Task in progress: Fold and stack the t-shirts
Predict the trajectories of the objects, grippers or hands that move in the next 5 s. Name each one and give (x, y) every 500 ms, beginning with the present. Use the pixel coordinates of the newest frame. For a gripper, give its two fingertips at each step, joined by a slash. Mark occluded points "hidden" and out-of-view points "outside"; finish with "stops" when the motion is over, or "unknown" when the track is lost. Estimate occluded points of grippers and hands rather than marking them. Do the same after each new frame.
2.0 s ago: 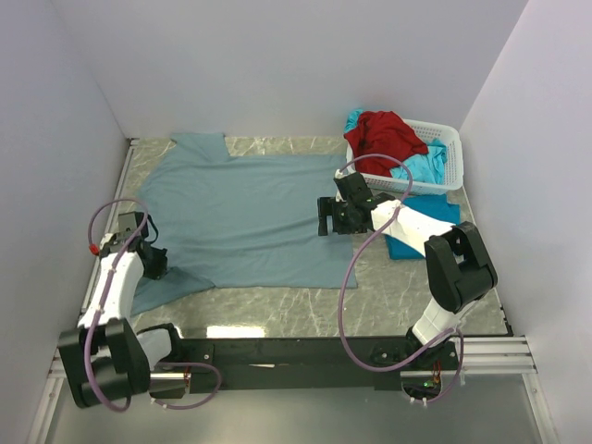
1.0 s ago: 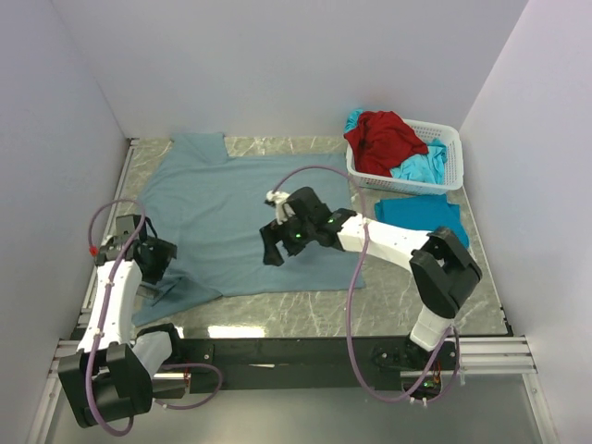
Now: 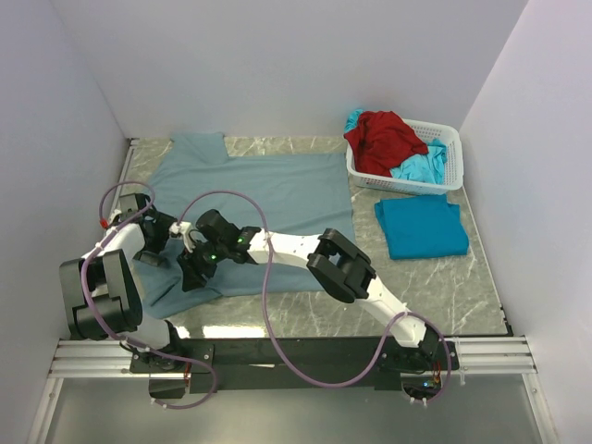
robot's right gripper: (183, 290)/(188, 278) (180, 288)/(181, 285) (182, 287)/(186, 279) (182, 291)/(183, 285) (202, 305)/(202, 305) (205, 302)/(206, 298) (189, 294)/(193, 283) (201, 300)/(202, 297) (206, 302)/(206, 302) (217, 310)/(218, 309) (232, 322)/(233, 310)

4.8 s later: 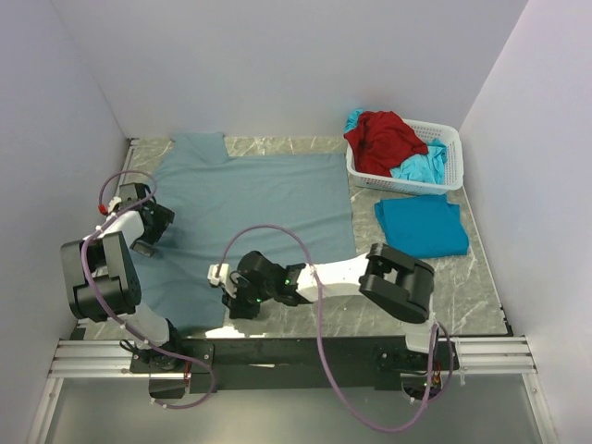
robot's left gripper: (156, 249)/(170, 223) (158, 242)/(171, 216) (187, 239)/(204, 214) (207, 308)/(231, 283) (204, 329)/(222, 308) (209, 329)/(216, 319) (214, 324)/(214, 324) (212, 321)/(212, 321) (209, 324)/(209, 324) (209, 325)/(209, 325) (207, 307)/(207, 307)
robot's right gripper: (230, 318)/(231, 312) (230, 304)/(241, 279) (295, 239)/(320, 235) (318, 246)/(345, 246) (331, 249)/(358, 251) (333, 249)/(360, 251) (337, 257)/(363, 260) (344, 282)/(366, 286) (353, 287)/(355, 287) (360, 298)/(360, 298) (357, 284)/(357, 284)

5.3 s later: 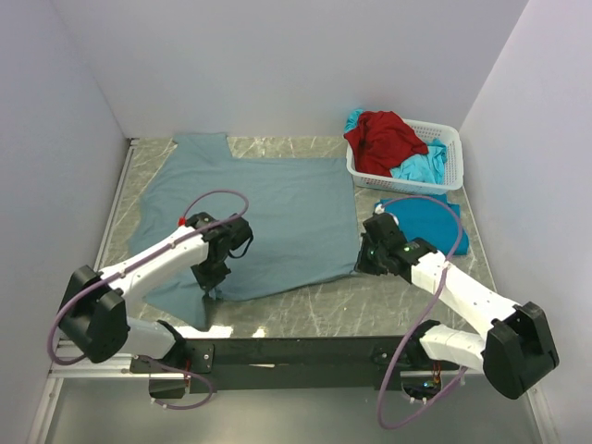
grey-blue t-shirt: (242, 228) (244, 218) (245, 213) (245, 210) stops
robot's left gripper: (208, 288)/(208, 288) (203, 257)/(203, 257) (203, 235)/(203, 235) (203, 225)/(203, 225) (194, 217)/(210, 214) (181, 207)/(208, 190) (194, 260)/(215, 244) (188, 254)/(202, 242) (192, 245)/(192, 245) (184, 216)/(184, 216) (178, 192)/(178, 192)
robot's right gripper: (356, 268)/(356, 268) (358, 247)/(358, 247) (358, 239)/(358, 239) (360, 232)/(360, 232) (348, 216)/(364, 220) (344, 203)/(369, 209) (342, 226)/(366, 231) (343, 226)/(367, 230) stops

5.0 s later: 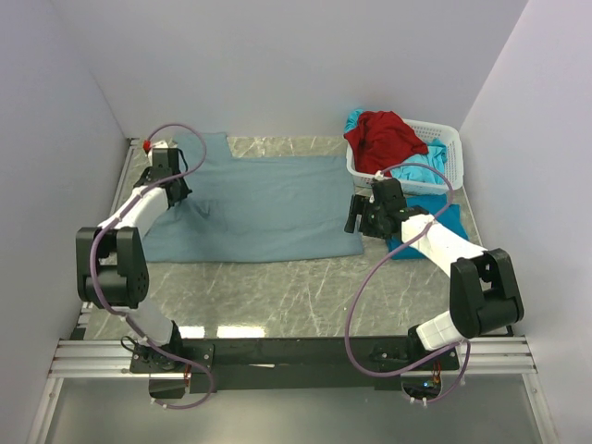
robot's left gripper: (179, 194)/(179, 194) (164, 205)/(181, 195) (146, 208)/(168, 186) (173, 244)/(189, 221) (166, 262)/(179, 236) (187, 201)/(207, 178) (211, 214)/(228, 204) (210, 212)/(220, 207) (215, 211)/(215, 211) (216, 203)/(216, 203) (223, 194)/(223, 194)
robot's right gripper: (346, 228)/(371, 233) (346, 228)/(371, 232) (333, 224)/(358, 225) (319, 236)/(343, 235) (328, 260)/(353, 260) (326, 244)/(352, 242) (352, 230)/(379, 235) (354, 230)/(381, 236) stops

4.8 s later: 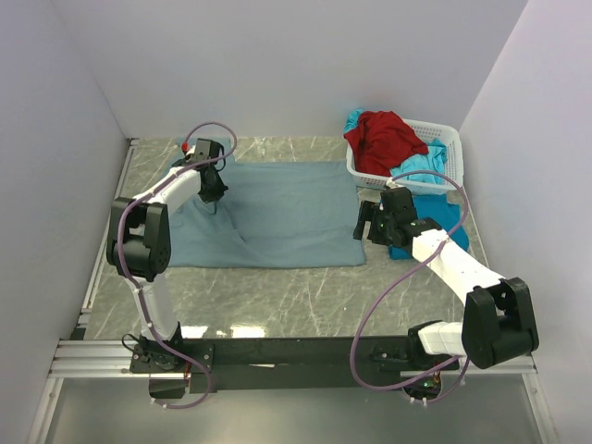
grey-blue t-shirt: (250, 211) (250, 210) (250, 210) (250, 210) (250, 209) (249, 220) (249, 231) (248, 241) stops
robot's left gripper: (219, 197)/(219, 197) (226, 190)/(227, 190) (212, 188)/(232, 179) (187, 208)/(209, 192) (189, 200)/(207, 182) (185, 218)/(203, 199) (182, 242)/(200, 222) (172, 227)/(191, 204) (157, 149)/(178, 127) (167, 155)/(188, 140) (171, 162)/(189, 154)
robot's right gripper: (355, 233)/(382, 238) (355, 234)/(382, 239) (355, 234)/(382, 238) (337, 234)/(364, 236) (324, 235)/(350, 236) (327, 242)/(353, 244) (328, 272)/(355, 273) (330, 253)/(359, 255) (345, 190)/(375, 198) (344, 196)/(374, 203) (344, 197)/(373, 204)

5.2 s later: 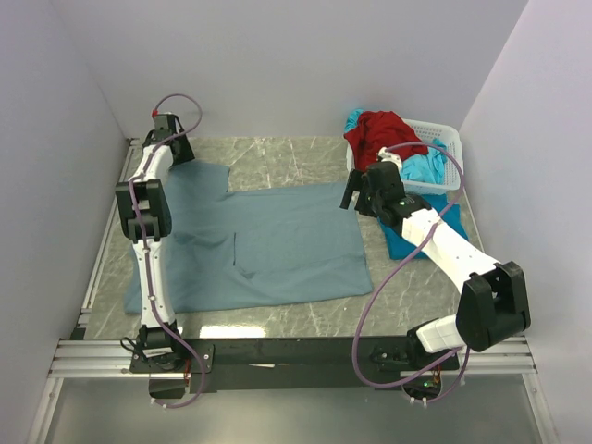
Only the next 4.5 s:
robot's left gripper: (176, 162)/(189, 157) (181, 161)/(182, 161) (183, 164)/(183, 164) (187, 162)/(187, 162) (184, 163)/(184, 163) (184, 163)/(184, 163) (184, 162)/(184, 162) (185, 163)/(185, 163) (184, 159)/(184, 159) (186, 171)/(186, 171)
robot's right gripper: (344, 200)/(374, 206) (345, 203)/(374, 209) (330, 187)/(357, 193) (303, 167)/(329, 172) (309, 181)/(331, 184) (312, 188)/(329, 190) (318, 190)/(320, 190) (312, 194)/(320, 195) (316, 197)/(316, 197) (315, 192)/(315, 192)

